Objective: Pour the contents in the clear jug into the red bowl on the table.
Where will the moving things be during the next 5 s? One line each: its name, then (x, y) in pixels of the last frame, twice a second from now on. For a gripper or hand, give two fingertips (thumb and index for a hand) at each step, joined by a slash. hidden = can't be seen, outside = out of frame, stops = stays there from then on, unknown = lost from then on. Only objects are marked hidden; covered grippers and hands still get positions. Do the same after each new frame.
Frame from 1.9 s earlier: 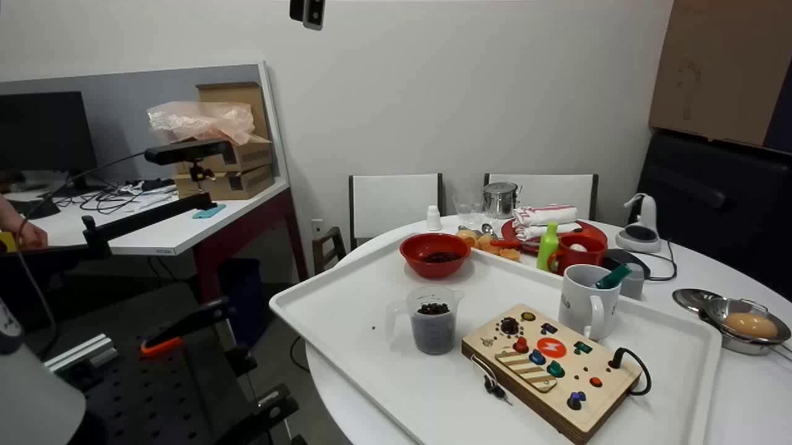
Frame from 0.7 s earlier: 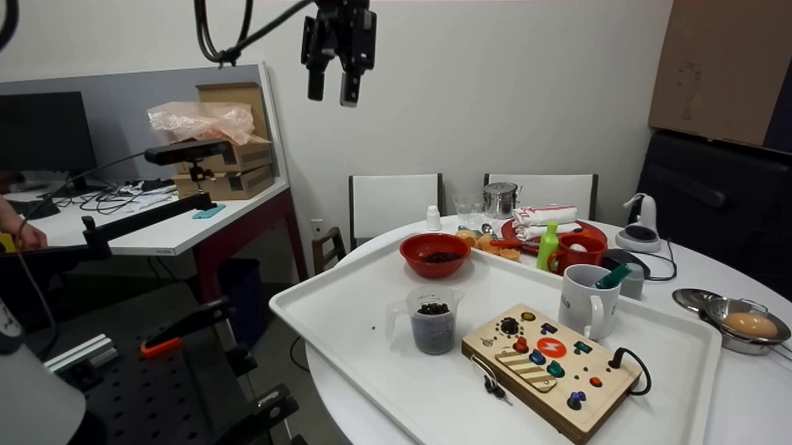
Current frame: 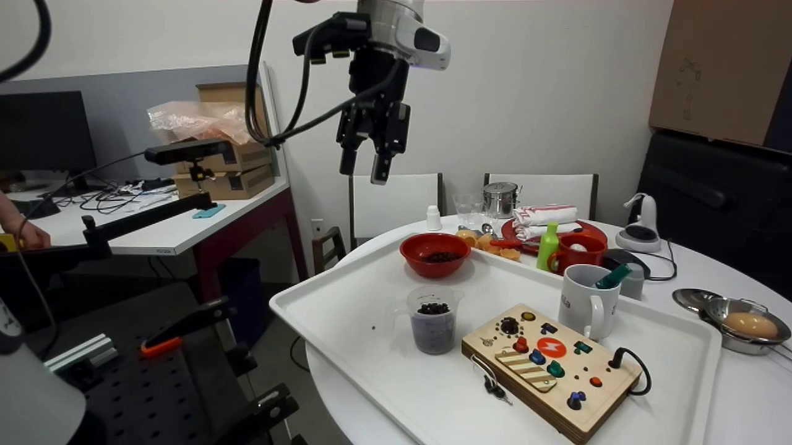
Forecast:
gripper: (377, 186)/(348, 177) (385, 219)/(362, 206) (375, 284)/(358, 262) (372, 298)/(356, 273) (383, 298)/(364, 275) (385, 316)/(373, 289) (398, 311)/(386, 285) (404, 316)/(390, 289) (415, 328)/(398, 299) (417, 333)/(402, 303) (413, 327)/(406, 314)

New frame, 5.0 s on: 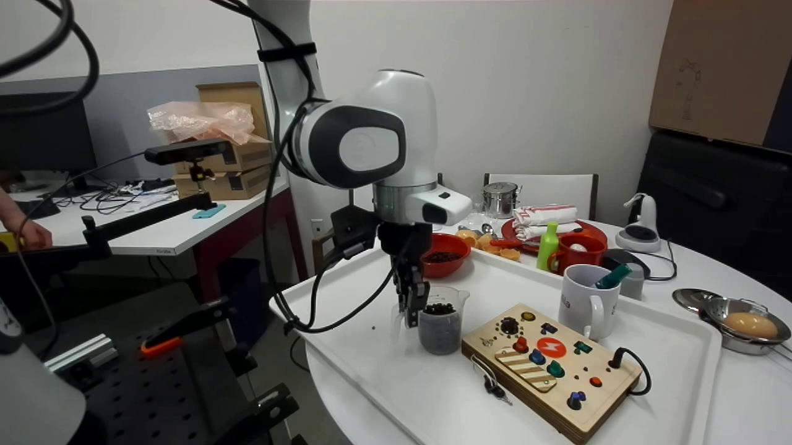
clear plastic jug: (437, 320) (431, 320) (431, 319) (437, 299) (447, 266) (457, 233) (460, 229) (463, 228) (458, 202) (449, 199) (455, 206)
dark coffee beans: (439, 329) (432, 330) (432, 329) (438, 309) (449, 277) (460, 244) (464, 241) (468, 240) (464, 212) (455, 210) (461, 216)
gripper: (413, 327)/(406, 314) (408, 325)/(406, 322) (407, 325)/(405, 322) (410, 315)/(407, 312) (422, 281)/(418, 279) (450, 240)/(445, 241) (452, 234)/(448, 235) (465, 233)/(460, 236) (461, 195)/(456, 198) (451, 191)/(447, 195) (464, 193)/(460, 197)

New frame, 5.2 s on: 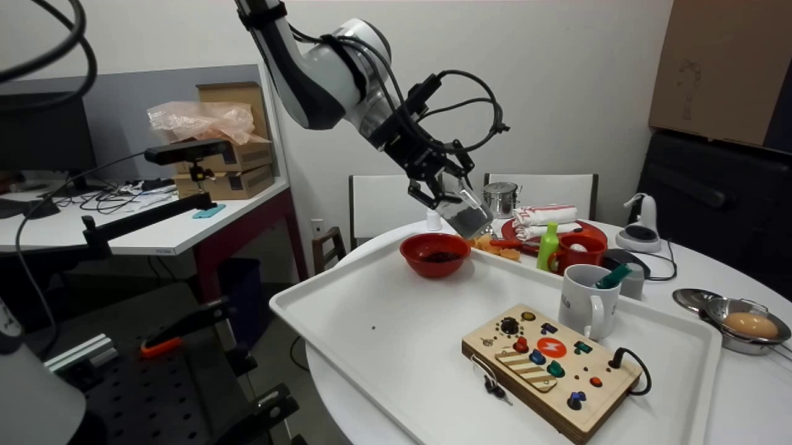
clear plastic jug: (463, 211) (447, 212) (439, 203) (445, 211) (448, 213) (441, 194) (443, 199) (452, 205) (453, 204) (456, 206) (460, 204)
dark coffee beans: (469, 221) (452, 222) (443, 213) (448, 221) (452, 224) (445, 205) (447, 210) (456, 215) (460, 212) (463, 215) (467, 212)
gripper: (474, 199)/(470, 203) (457, 199)/(454, 203) (447, 190)/(445, 194) (451, 197)/(449, 201) (457, 201)/(455, 205) (455, 170)/(454, 174) (455, 178)/(455, 182) (465, 183)/(465, 187) (463, 178)/(464, 182) (467, 183)/(467, 187) (471, 176)/(472, 180)

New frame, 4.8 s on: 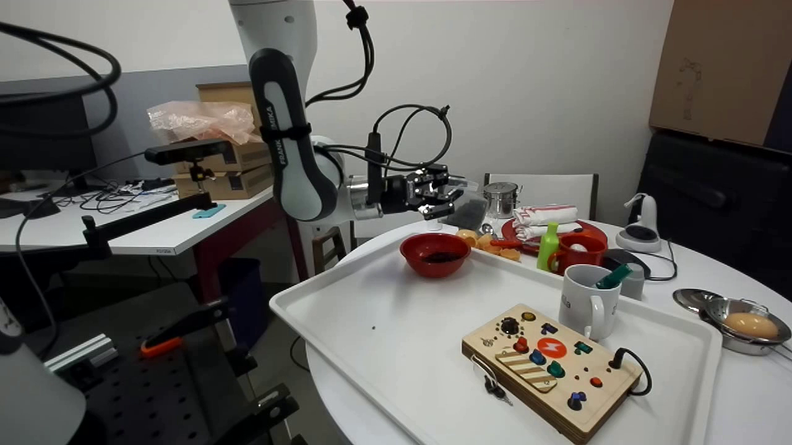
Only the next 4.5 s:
clear plastic jug: (459, 206) (462, 201) (462, 199) (461, 198) (451, 195) (442, 196) (446, 201) (449, 202) (450, 196) (451, 190)
dark coffee beans: (467, 215) (468, 209) (468, 206) (467, 206) (457, 201) (448, 202) (448, 214) (441, 230) (438, 240) (436, 251)
human hand: outside outside (38, 246)/(49, 245) (51, 246)/(65, 244) (59, 246)/(73, 244) stops
gripper: (470, 180)/(471, 184) (473, 170)/(474, 174) (470, 169)/(471, 173) (470, 169)/(471, 173) (458, 157)/(459, 161) (446, 163)/(447, 166) (449, 171)/(450, 174) (450, 172)/(452, 174) (446, 163)/(448, 165) (441, 158)/(443, 160)

